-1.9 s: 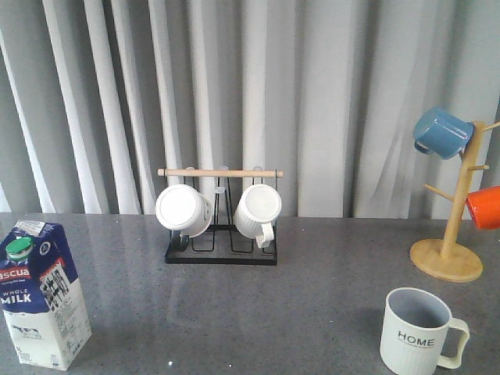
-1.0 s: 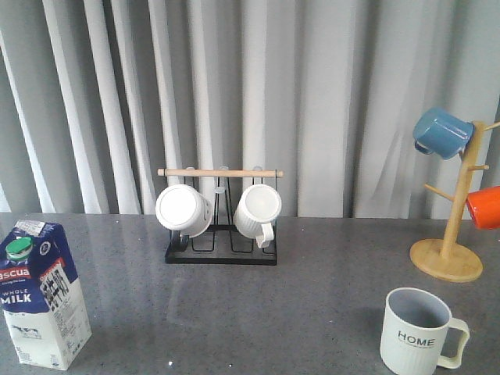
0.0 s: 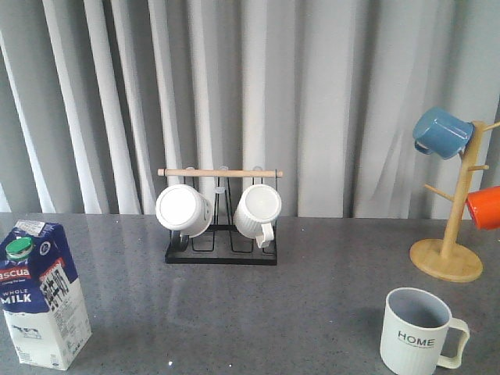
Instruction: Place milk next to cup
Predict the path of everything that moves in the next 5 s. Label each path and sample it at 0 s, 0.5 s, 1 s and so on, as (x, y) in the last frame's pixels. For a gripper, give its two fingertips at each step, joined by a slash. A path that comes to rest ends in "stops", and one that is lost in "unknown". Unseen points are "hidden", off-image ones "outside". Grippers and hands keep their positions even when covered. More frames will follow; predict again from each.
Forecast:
white HOME mug: (420, 332) (420, 332) (420, 332) (420, 332) (420, 332) (420, 332) (420, 332) (420, 332) (427, 335) (410, 330) (358, 335)
robot's right gripper: outside outside outside outside outside (493, 340)/outside (473, 364)/outside (464, 361)/outside (453, 349)/(487, 349) (413, 294)/(416, 294) (330, 328)/(332, 328)

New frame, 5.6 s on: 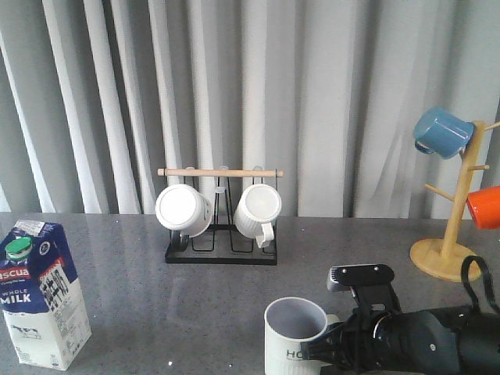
robot's left gripper: outside outside outside outside outside outside outside outside outside outside/(17, 217) outside/(18, 223)
robot's right gripper: (324, 349)/(338, 348) (323, 363)/(343, 362) (347, 370)/(366, 366) outside outside outside stops

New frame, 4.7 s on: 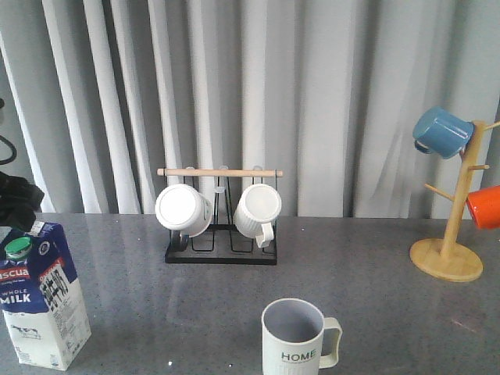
blue and white milk carton: (44, 296) (44, 296) (44, 296) (44, 296) (44, 296) (54, 281) (104, 223) (188, 261) (200, 278) (211, 295) (217, 304)
robot's left gripper: outside/(21, 222) outside/(17, 223) outside/(22, 226) outside/(30, 235) (5, 250)/(42, 254) (18, 266)/(43, 269) (74, 199)/(97, 195) (160, 237)/(180, 235) (188, 276)/(209, 276) (186, 276)/(214, 276) (180, 266)/(215, 266)

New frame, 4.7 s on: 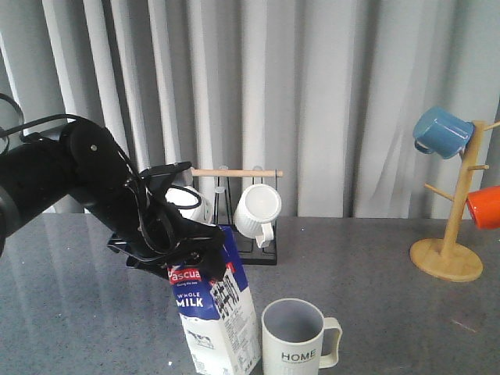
robot's left gripper: (183, 276)/(217, 276) (175, 249)/(210, 249) (129, 157)/(138, 157) outside outside outside outside outside stops

